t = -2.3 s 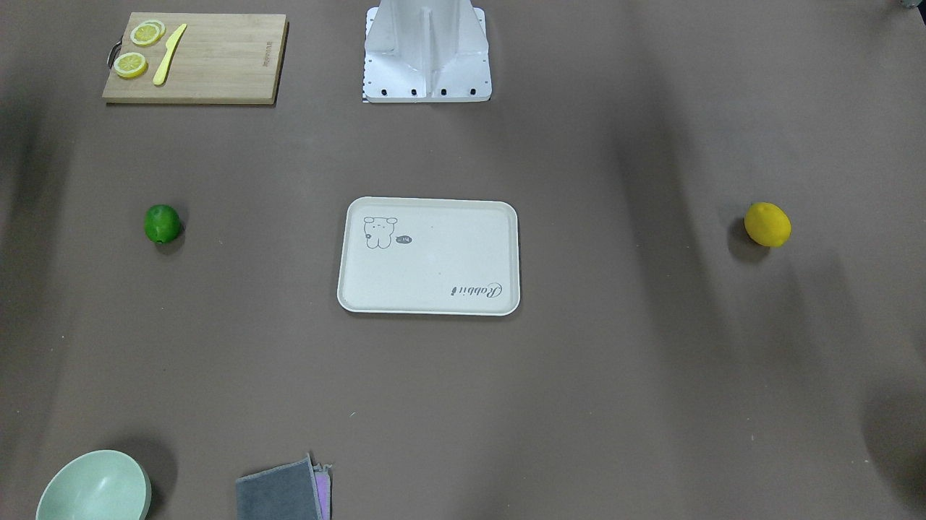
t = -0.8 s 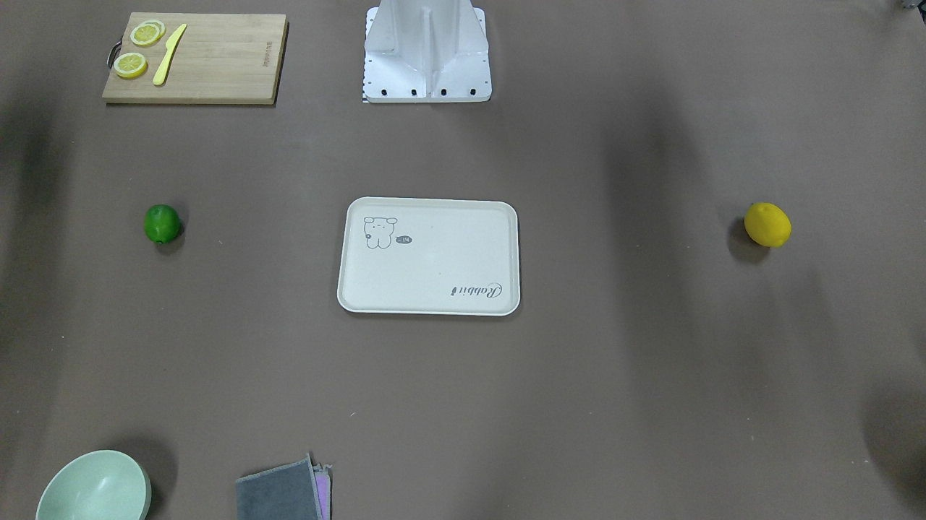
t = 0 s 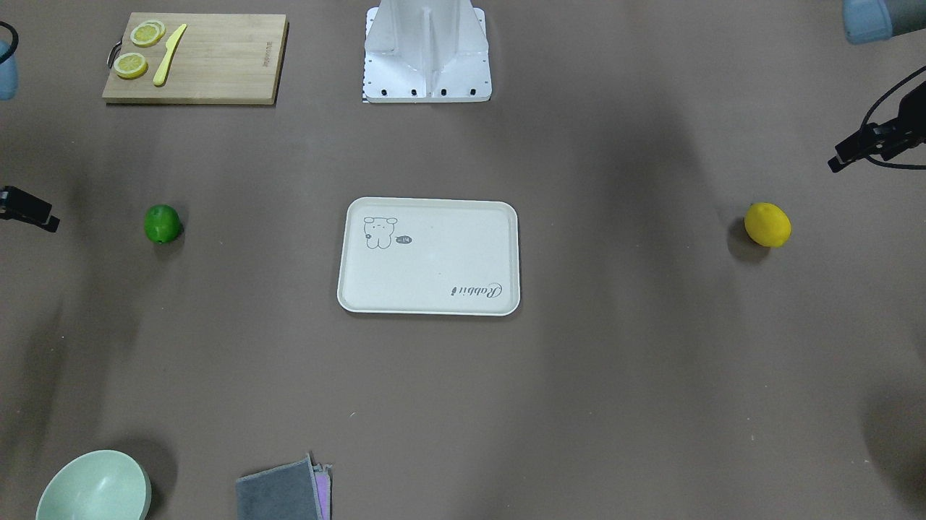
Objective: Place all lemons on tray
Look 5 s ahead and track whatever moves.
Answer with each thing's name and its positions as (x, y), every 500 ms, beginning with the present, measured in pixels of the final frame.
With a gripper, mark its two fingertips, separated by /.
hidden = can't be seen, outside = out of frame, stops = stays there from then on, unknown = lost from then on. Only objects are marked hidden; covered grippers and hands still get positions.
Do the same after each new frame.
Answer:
green lime: (162, 224) (162, 224) (162, 224) (162, 224) (162, 224) (162, 224) (165, 224) (189, 222) (213, 220) (271, 217) (303, 229)
yellow lemon: (767, 224) (767, 224) (767, 224) (767, 224) (767, 224) (767, 224) (768, 223) (776, 214) (785, 205) (761, 234) (674, 224)
robot's left gripper: (883, 156)/(835, 167) (863, 170)/(814, 176) (835, 189)/(788, 195) (806, 206)/(762, 212) (797, 222)/(753, 229) (794, 226)/(752, 232) (784, 226)/(754, 231) (778, 211)/(748, 215) (805, 208)/(771, 212) (785, 241)/(747, 247) (695, 238)/(656, 247)
robot's right gripper: (67, 231)/(18, 226) (132, 228)/(84, 228) (173, 219)/(127, 222) (198, 214)/(152, 217) (205, 218)/(160, 220) (202, 222)/(171, 224) (198, 223)/(172, 225) (200, 221)/(173, 223) (238, 218)/(211, 221) (298, 216)/(272, 218) (336, 220)/(309, 221)

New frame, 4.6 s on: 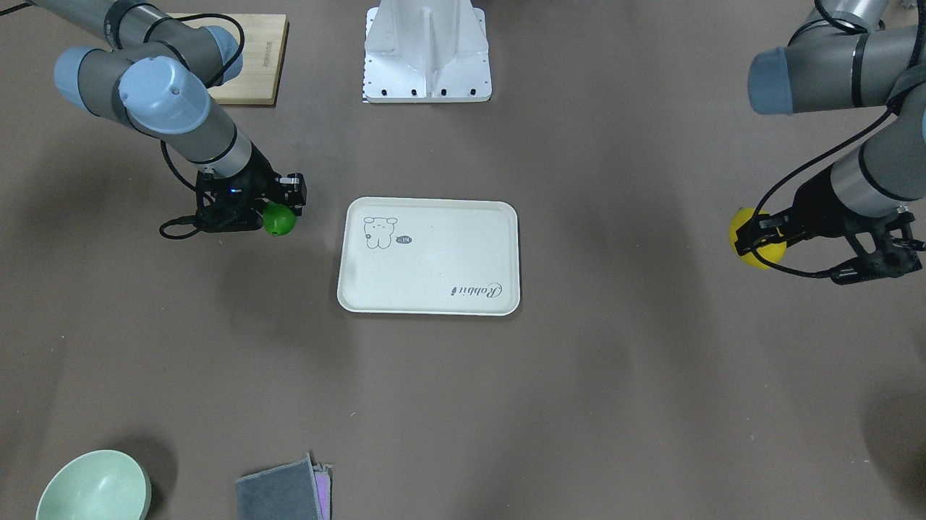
green lime: (278, 217) (306, 231) (334, 245) (356, 255) (366, 255) (370, 249) (373, 240) stops
yellow lemon: (758, 237) (664, 223) (569, 209) (501, 200) (488, 204) stops
robot's left gripper: (780, 243)/(742, 249) (680, 236)/(641, 245) (573, 214)/(536, 223) (516, 200)/(481, 209) (503, 205)/(470, 214) (504, 211)/(472, 218) (507, 211)/(476, 218) (512, 209)/(470, 218) (532, 207)/(484, 219) (619, 207)/(568, 218) (763, 212)/(709, 220)
robot's right gripper: (303, 216)/(276, 218) (341, 222)/(313, 223) (365, 245)/(337, 245) (381, 251)/(353, 250) (391, 247)/(363, 247) (399, 247)/(350, 248) (354, 277)/(302, 277) (291, 291)/(239, 292) (208, 304)/(157, 301) (117, 302)/(67, 299) (45, 269)/outside

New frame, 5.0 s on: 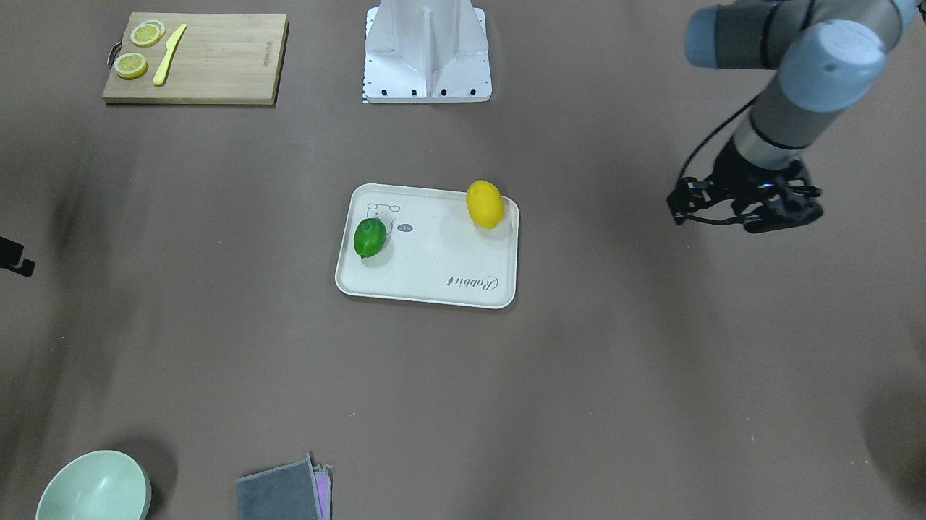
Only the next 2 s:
robot's left gripper: (751, 212)/(697, 221) (872, 217)/(820, 221) (909, 216)/(859, 218) (917, 195)/(870, 195) outside/(911, 189)
robot's right gripper: (52, 272)/(2, 275) outside outside outside outside

